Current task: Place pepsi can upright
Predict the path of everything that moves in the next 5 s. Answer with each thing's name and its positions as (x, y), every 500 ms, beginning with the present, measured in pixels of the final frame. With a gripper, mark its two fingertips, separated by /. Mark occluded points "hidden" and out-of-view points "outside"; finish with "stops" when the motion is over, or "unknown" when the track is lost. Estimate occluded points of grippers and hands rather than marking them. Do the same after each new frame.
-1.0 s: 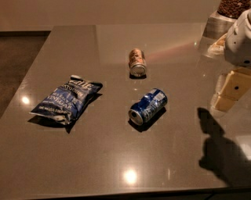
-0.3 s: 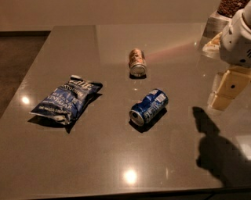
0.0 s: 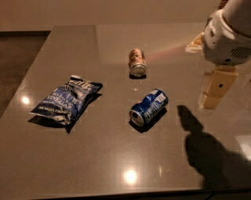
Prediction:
blue pepsi can: (148, 107) (148, 107) (148, 107) (148, 107) (148, 107) (150, 108) (158, 101) (166, 90) (170, 84) (163, 82) (159, 80)
robot gripper: (187, 50)/(205, 111) (162, 55)/(193, 114) (142, 70)/(180, 122) (130, 85)/(171, 132) (128, 93)/(168, 138) (133, 102)/(157, 132) (141, 95)/(155, 118) (149, 81)/(158, 104) (156, 72)/(159, 93) (154, 69)/(151, 86) (154, 66)/(148, 80)

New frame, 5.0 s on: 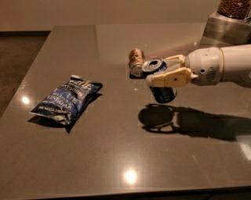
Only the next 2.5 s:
blue pepsi can: (159, 80) (158, 84) (156, 88) (154, 91) (153, 93) (153, 92)
robot gripper: (154, 66)/(148, 80) (155, 69)/(149, 83) (155, 74)/(147, 87) (153, 76)/(146, 88) (152, 78)/(144, 90) (152, 78)/(143, 90)

